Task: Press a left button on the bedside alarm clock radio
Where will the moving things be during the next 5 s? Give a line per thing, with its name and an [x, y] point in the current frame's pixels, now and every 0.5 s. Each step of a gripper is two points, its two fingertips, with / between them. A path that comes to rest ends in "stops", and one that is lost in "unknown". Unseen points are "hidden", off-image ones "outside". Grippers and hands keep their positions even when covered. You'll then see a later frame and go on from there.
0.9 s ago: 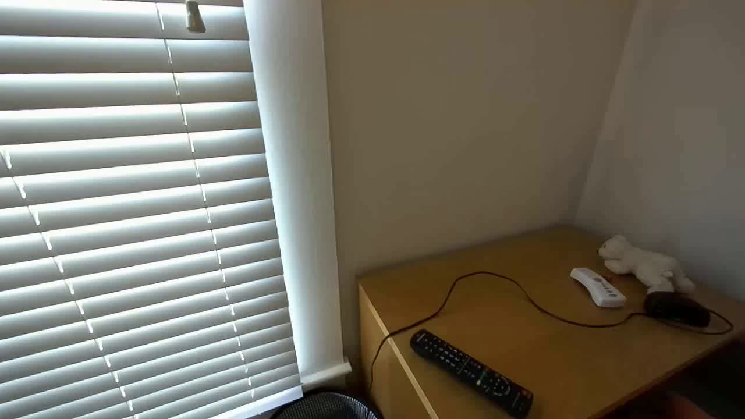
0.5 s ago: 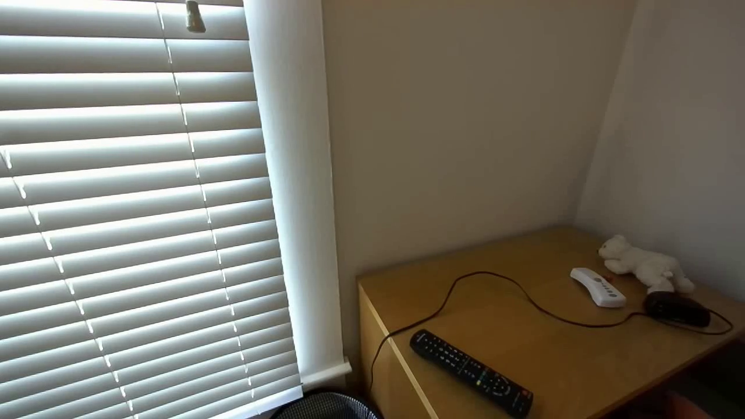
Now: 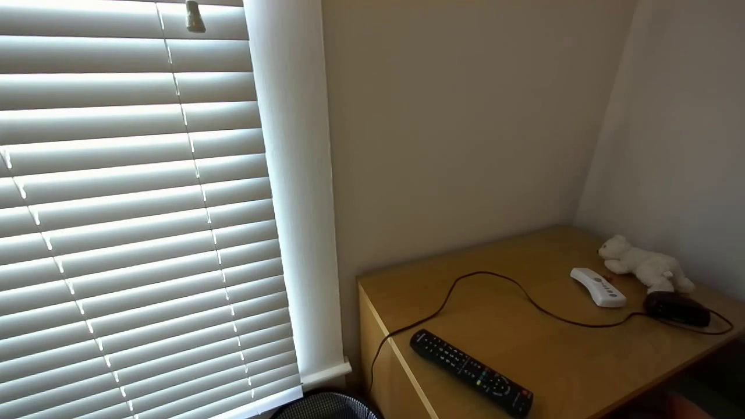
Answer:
gripper: outside outside [736, 224]/[680, 216] [737, 255]/[681, 245] [740, 273]/[682, 260] [738, 270]/[681, 258] [704, 267]/[663, 258] [679, 278]/[668, 276] [670, 282]/[669, 282] stops

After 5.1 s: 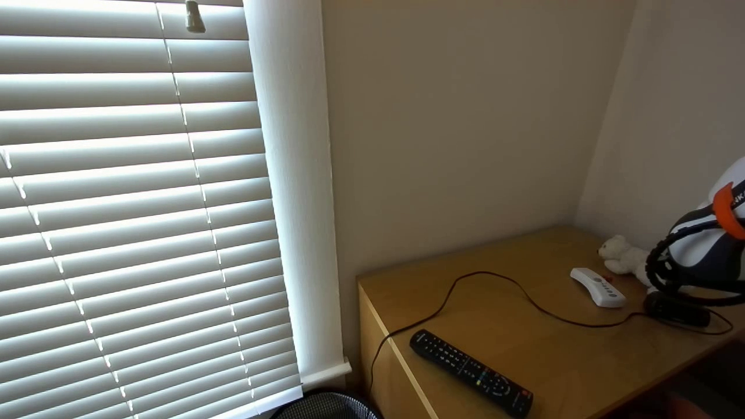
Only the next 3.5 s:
gripper: [669, 287]/[668, 287] [664, 290]/[663, 290] [662, 289]/[662, 289] [662, 291]/[661, 291] [664, 291]/[663, 291] [664, 286]/[664, 286] [699, 269]/[690, 268] outside/[711, 257]

